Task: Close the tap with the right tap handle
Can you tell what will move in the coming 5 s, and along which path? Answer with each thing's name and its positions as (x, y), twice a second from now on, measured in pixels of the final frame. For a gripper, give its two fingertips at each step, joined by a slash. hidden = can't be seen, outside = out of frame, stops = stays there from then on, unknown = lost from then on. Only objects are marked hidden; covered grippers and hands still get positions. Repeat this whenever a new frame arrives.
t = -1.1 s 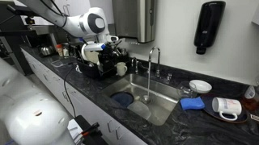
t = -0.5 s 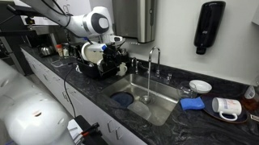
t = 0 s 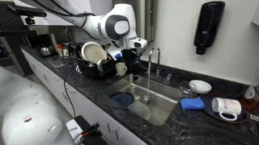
black robot gripper: (136, 79)/(133, 76) (141, 80)/(138, 77) (145, 80)/(143, 79) (151, 80)/(149, 79) (157, 78)/(155, 77) (163, 77)/(162, 76) (166, 78)/(164, 77) (168, 80)/(166, 79) (170, 80)/(169, 79) (173, 80)/(171, 79) (174, 80)/(173, 79)

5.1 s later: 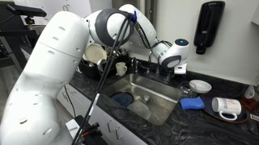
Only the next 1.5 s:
black robot gripper: (174, 80)/(173, 79) (170, 78)/(168, 77) (161, 75)/(160, 74) (155, 74)/(153, 73)

